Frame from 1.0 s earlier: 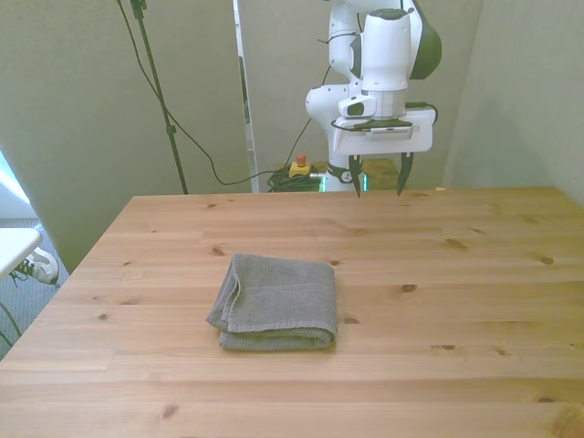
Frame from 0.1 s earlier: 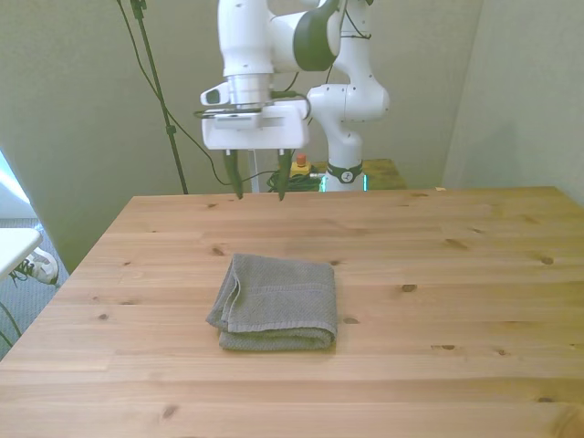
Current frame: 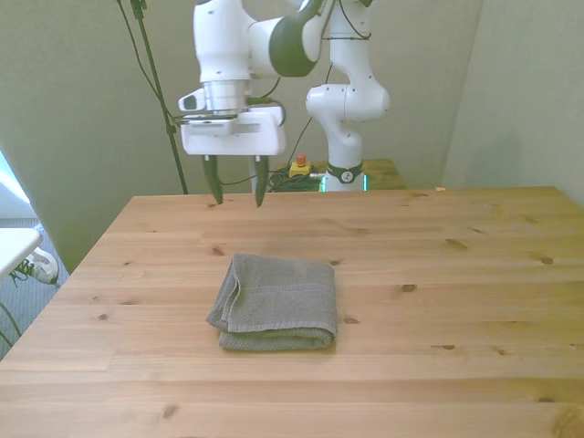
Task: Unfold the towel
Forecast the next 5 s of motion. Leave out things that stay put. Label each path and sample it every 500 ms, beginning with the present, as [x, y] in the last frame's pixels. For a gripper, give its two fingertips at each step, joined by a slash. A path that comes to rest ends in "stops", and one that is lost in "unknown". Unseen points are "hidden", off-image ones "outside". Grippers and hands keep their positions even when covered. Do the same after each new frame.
gray towel: [276, 303] [276, 303] [276, 303] [276, 303] [276, 303] [276, 303] [276, 302] [276, 302] [286, 306] [310, 303] [347, 308]
gripper: [222, 199]/[257, 202] [189, 213]/[222, 216] [194, 233]/[226, 235] [210, 252]/[242, 251] [222, 263]/[256, 259] [234, 267]/[259, 263] [239, 265]/[249, 263] [244, 259]/[244, 258] [293, 253]/[293, 253] [380, 254]/[380, 254] [430, 262]/[430, 262]

